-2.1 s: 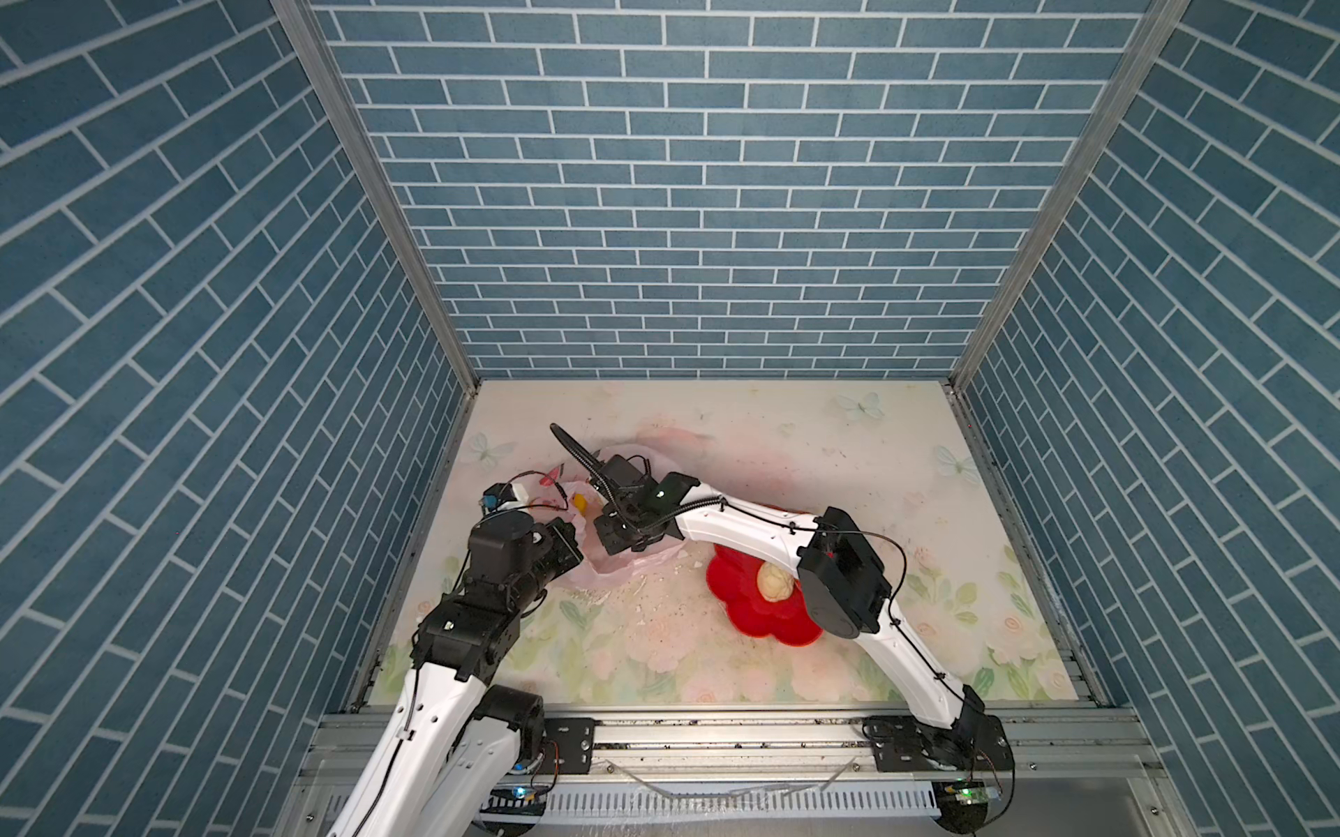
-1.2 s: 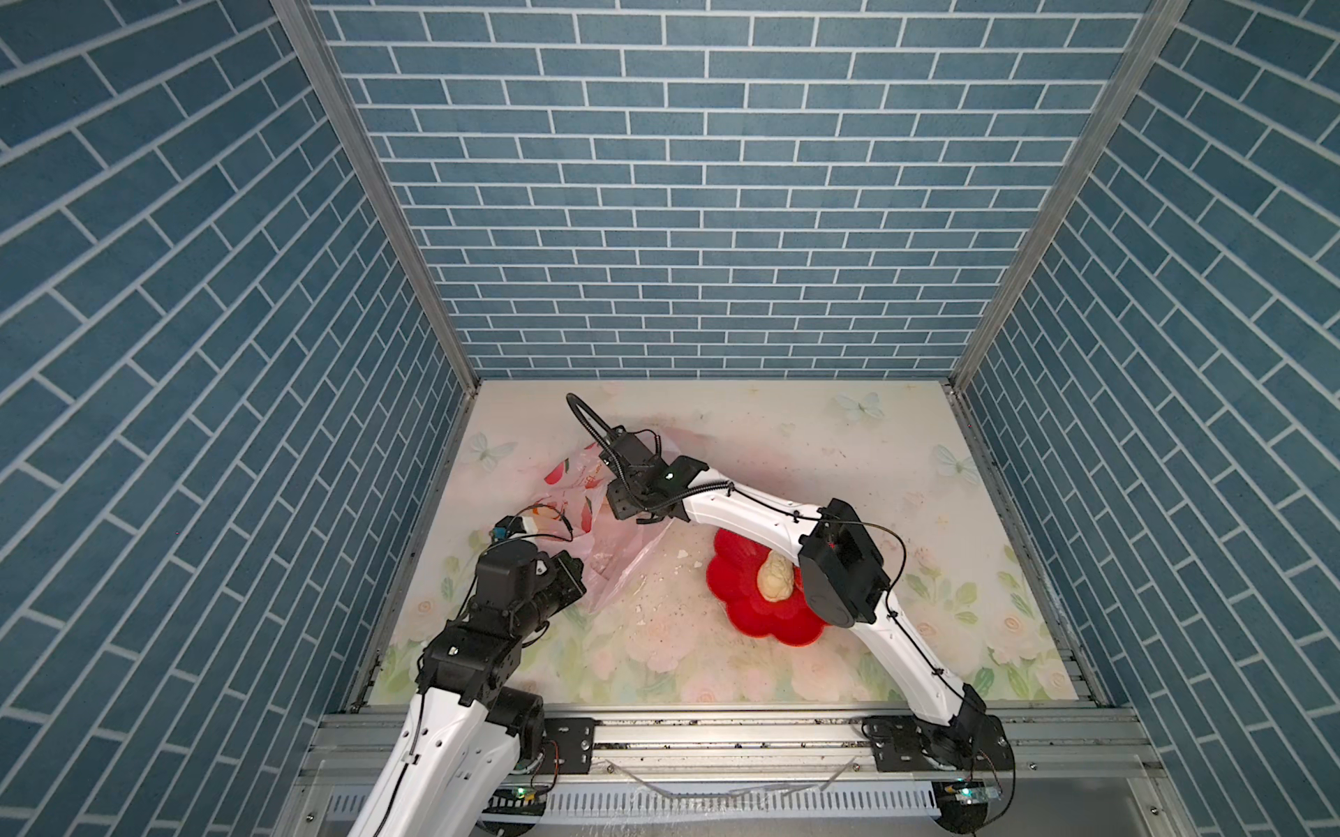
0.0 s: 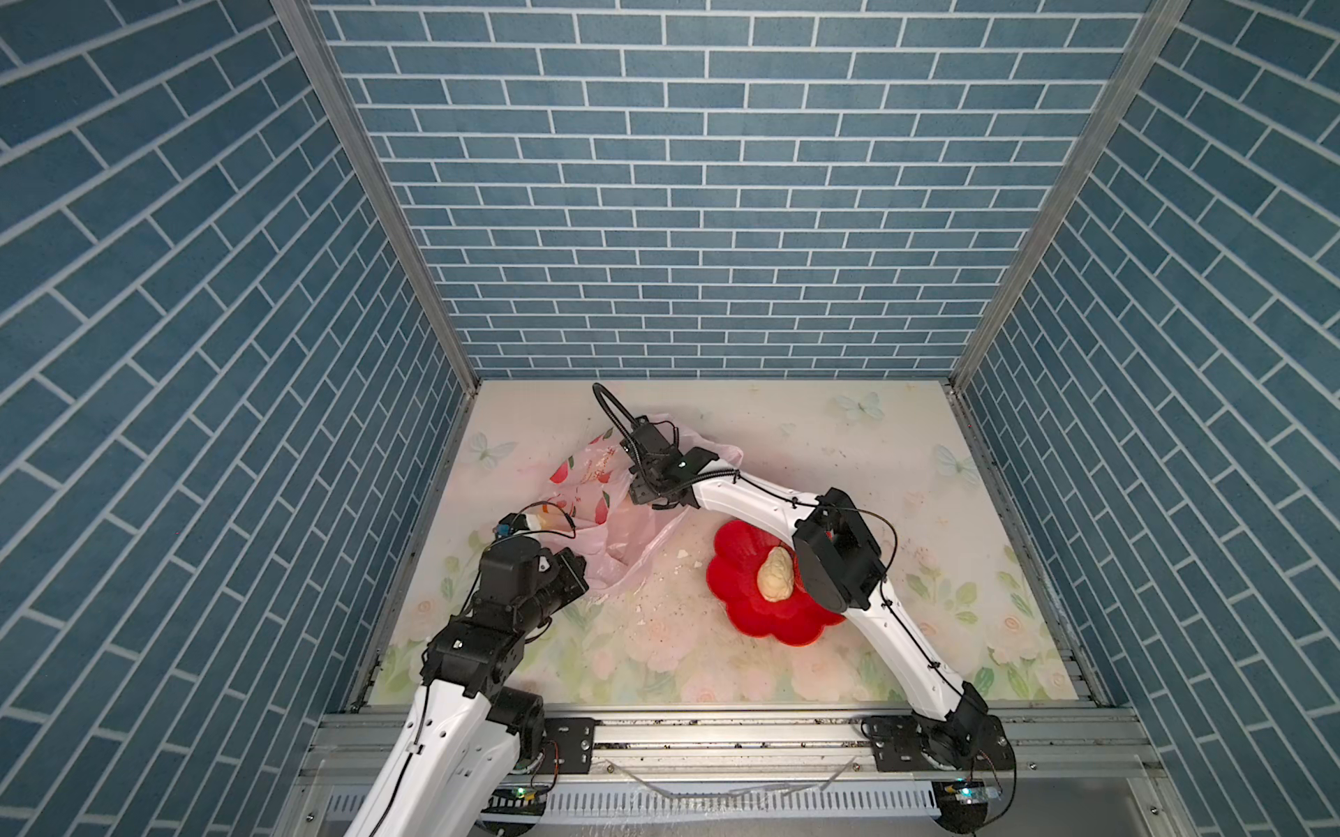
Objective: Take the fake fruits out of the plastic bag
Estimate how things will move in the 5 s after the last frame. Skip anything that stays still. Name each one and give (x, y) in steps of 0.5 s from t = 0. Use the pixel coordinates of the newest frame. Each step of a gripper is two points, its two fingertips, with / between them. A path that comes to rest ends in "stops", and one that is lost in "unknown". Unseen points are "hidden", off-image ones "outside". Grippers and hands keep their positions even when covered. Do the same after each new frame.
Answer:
green fake fruit: hidden hidden hidden hidden hidden hidden hidden (633, 479) (630, 489) (648, 485) (718, 515)
robot's left gripper: (584, 560)/(584, 560) (584, 561)/(584, 561) (584, 562)/(584, 562) (589, 579)/(589, 579) (596, 601)/(596, 601) (595, 602)/(595, 602) (589, 598)/(589, 598) (579, 561)/(579, 561) (571, 536)/(571, 536) stops
robot's right gripper: (633, 481)/(664, 470) (634, 477)/(656, 470) (627, 474)/(655, 466) (621, 465)/(652, 462) (624, 460)/(655, 463) (629, 457)/(654, 460) (633, 466)/(659, 467) (626, 482)/(653, 477) (622, 509)/(648, 499) (631, 499)/(658, 485) (715, 532)/(746, 518)

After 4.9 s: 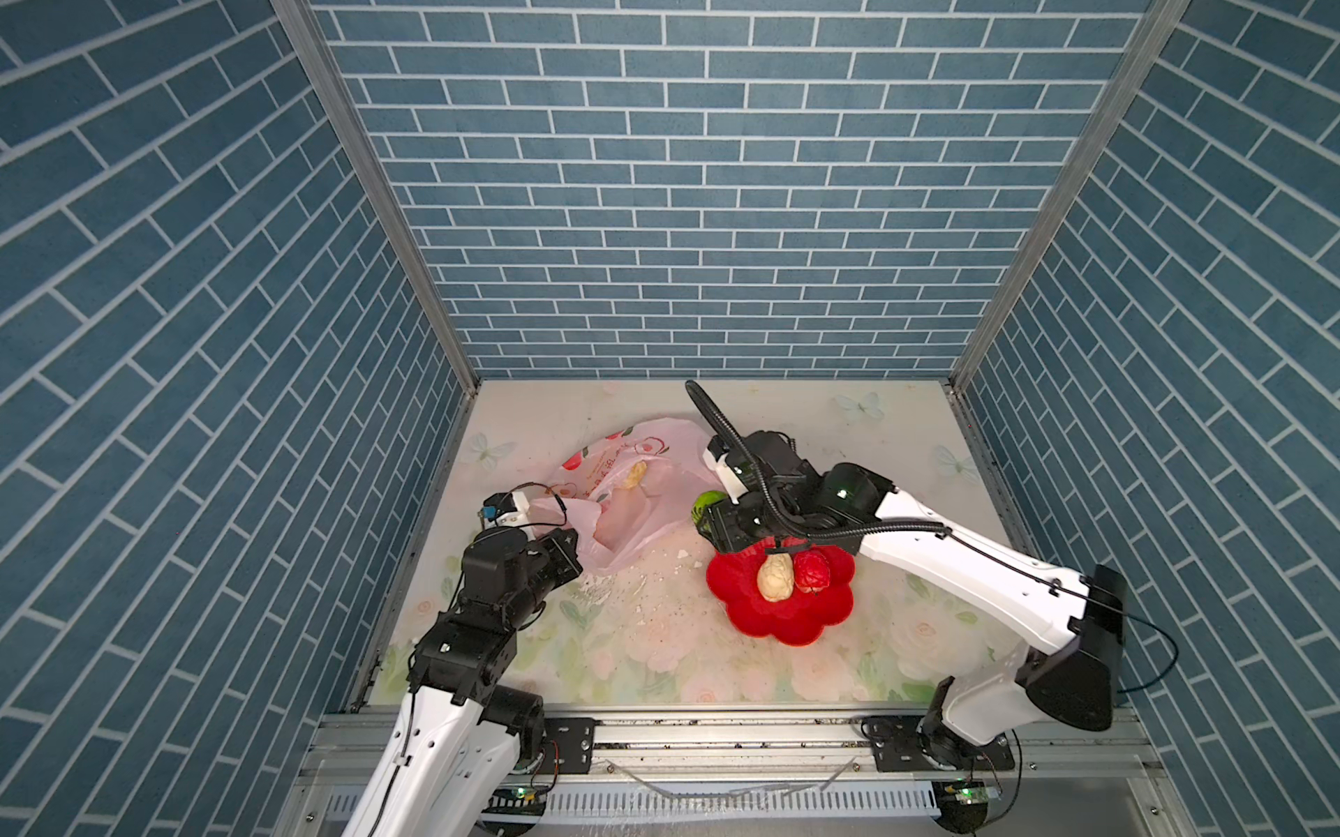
green fake fruit: (708, 508) (741, 531) hidden hidden hidden hidden hidden hidden (750, 550) stops
robot's right gripper: (700, 527)/(729, 514) (738, 558)/(768, 543) (740, 569)/(767, 553) (736, 570)/(762, 554) (732, 572)/(758, 557) (732, 573)/(760, 557) (731, 573)/(763, 555) (737, 564)/(770, 546) (747, 559)/(778, 541) (718, 507)/(743, 494) (632, 511)/(647, 504)

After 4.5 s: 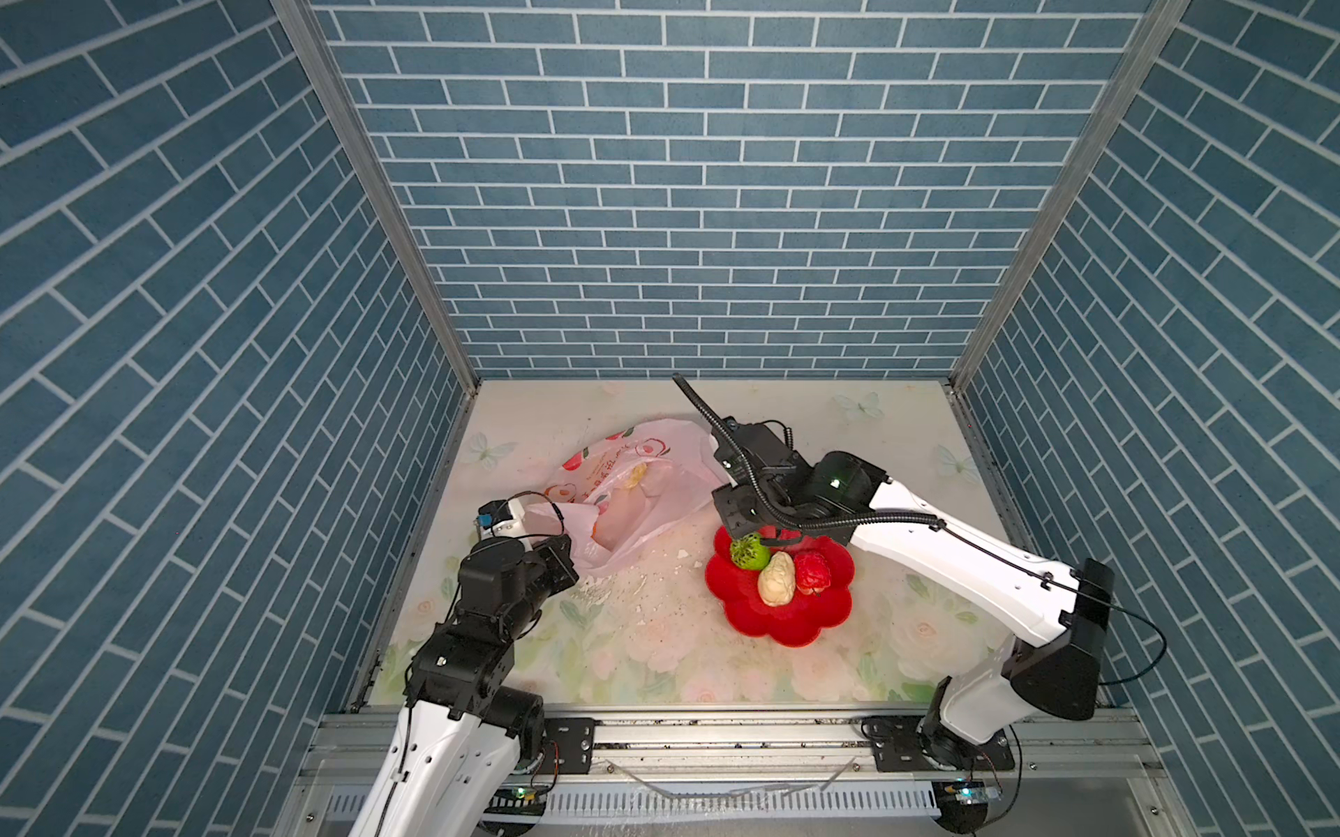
pink plastic bag: (630, 494) (626, 497) (621, 501) stops
robot's left gripper: (568, 538)/(568, 538) (565, 527)/(565, 527) (560, 526)/(560, 526) (572, 548)/(572, 548) (578, 559)/(578, 559) (581, 561)/(581, 561) (587, 570)/(587, 570) (593, 576)/(593, 576) (595, 579)/(595, 579) (587, 574)/(587, 574) (577, 551)/(577, 551)
robot's right gripper: (717, 507)/(743, 494) (632, 511)/(647, 504) (630, 499)/(649, 497) (620, 469)/(649, 478) (619, 472)/(651, 487) (615, 467)/(647, 481) (608, 463)/(640, 476) (601, 461)/(632, 474) (598, 461)/(622, 471) (602, 465)/(623, 473) (617, 474)/(637, 482)

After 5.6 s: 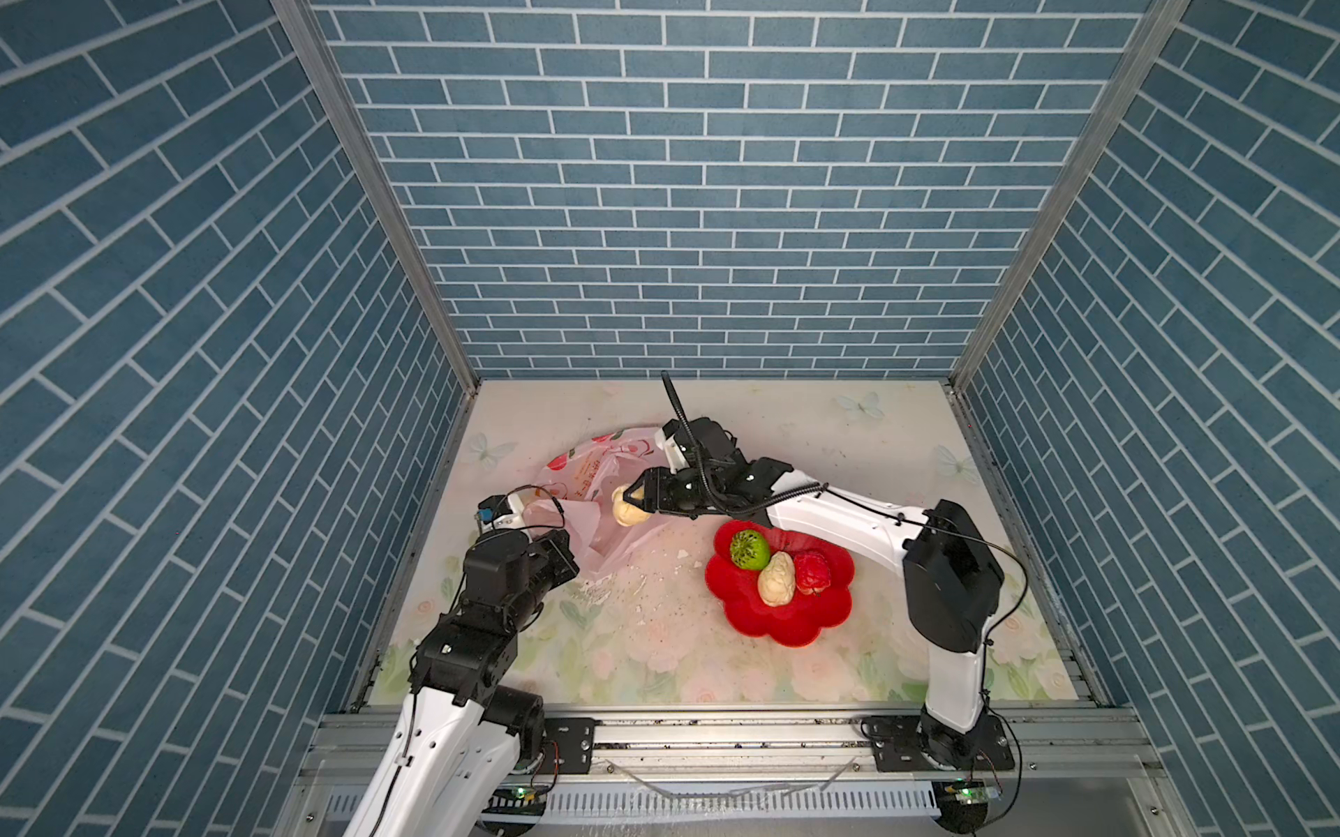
pink plastic bag: (618, 500) (622, 496) (624, 494) (624, 494) (624, 494) (622, 494) (620, 497) (620, 501) (621, 504) (618, 514) (608, 534)
pale yellow fake fruit: (630, 504) (695, 525) (739, 573) (745, 588) (746, 592) (748, 592) stops
robot's left gripper: (566, 533)/(566, 533) (563, 527)/(563, 527) (559, 525)/(559, 525) (558, 524)/(558, 524) (558, 525)/(558, 525) (556, 528)/(556, 528) (555, 530)/(555, 530) (557, 530)/(557, 530) (556, 538)/(556, 538) (542, 568)/(542, 568) (514, 591)/(514, 591)
robot's right gripper: (626, 497)/(648, 500) (690, 520)/(715, 517) (732, 566)/(760, 560) (735, 581)/(762, 574) (734, 585)/(761, 579) (733, 586)/(763, 579) (732, 590)/(768, 581) (743, 591)/(781, 580) (754, 569)/(796, 557) (738, 499)/(777, 489) (658, 484)/(688, 463)

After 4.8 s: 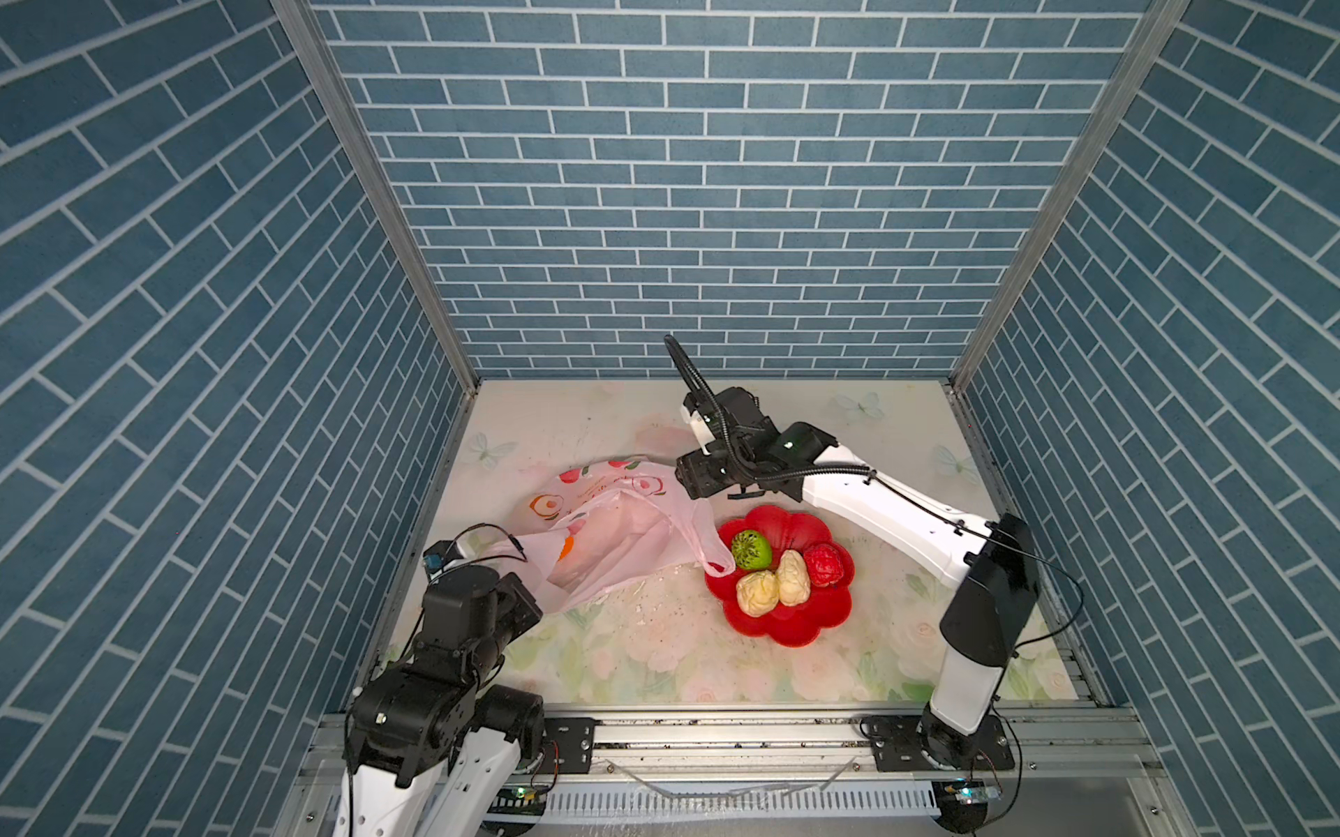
orange fake fruit: (563, 544) (561, 552) hidden hidden hidden hidden (581, 537) (594, 543) (593, 547) stops
yellow fake banana: hidden hidden hidden hidden hidden hidden (611, 505) (616, 519) (618, 528) (620, 538) (621, 539)
robot's left gripper: (521, 585)/(521, 585) (518, 597)/(518, 597) (521, 596)/(521, 596) (521, 595)/(521, 595) (529, 593)/(529, 593) (537, 556)/(537, 556) (534, 535)/(534, 535) (537, 557)/(537, 557) (535, 561)/(536, 560) (530, 570)/(531, 570) (523, 574)/(523, 574)
robot's right gripper: (678, 476)/(711, 461) (644, 519)/(669, 489) (633, 526)/(657, 494) (620, 512)/(644, 482) (614, 475)/(623, 466) (615, 466)/(616, 465) (605, 443)/(606, 442) (594, 453)/(594, 452) (597, 461)/(598, 461) (604, 463)/(605, 463) (622, 502)/(640, 478)

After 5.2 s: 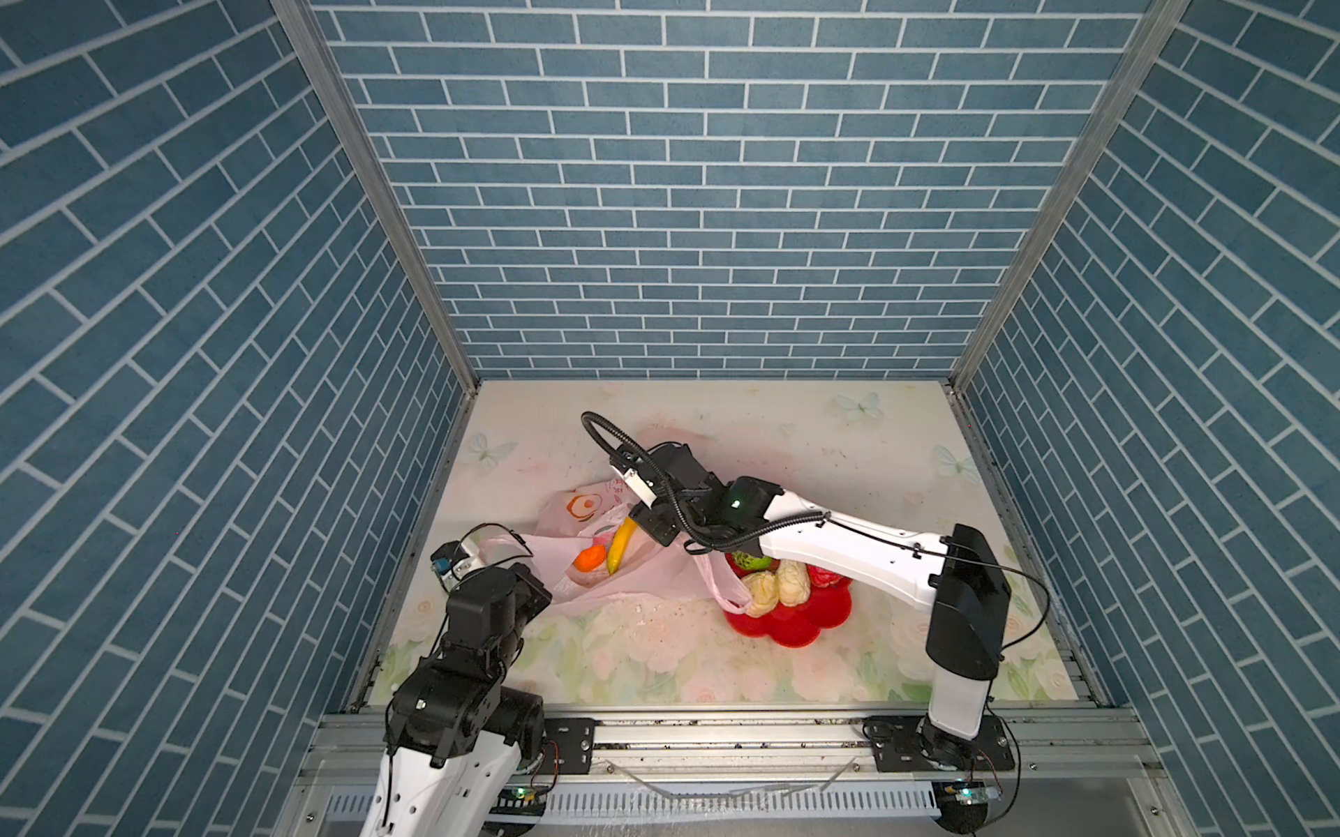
robot's left gripper: (526, 568)/(526, 568) (529, 560)/(529, 560) (534, 558)/(534, 557) (536, 547)/(536, 546) (532, 540)/(533, 540) (537, 545)/(537, 545) (547, 592)/(548, 591) (549, 600)/(550, 599) stops
robot's right gripper: (634, 511)/(656, 485) (657, 519)/(664, 512) (629, 554)/(630, 553) (627, 564)/(628, 563) (636, 577)/(636, 577) (630, 574)/(631, 574) (608, 557)/(614, 551) (582, 547)/(607, 531) (566, 545)/(595, 528) stops

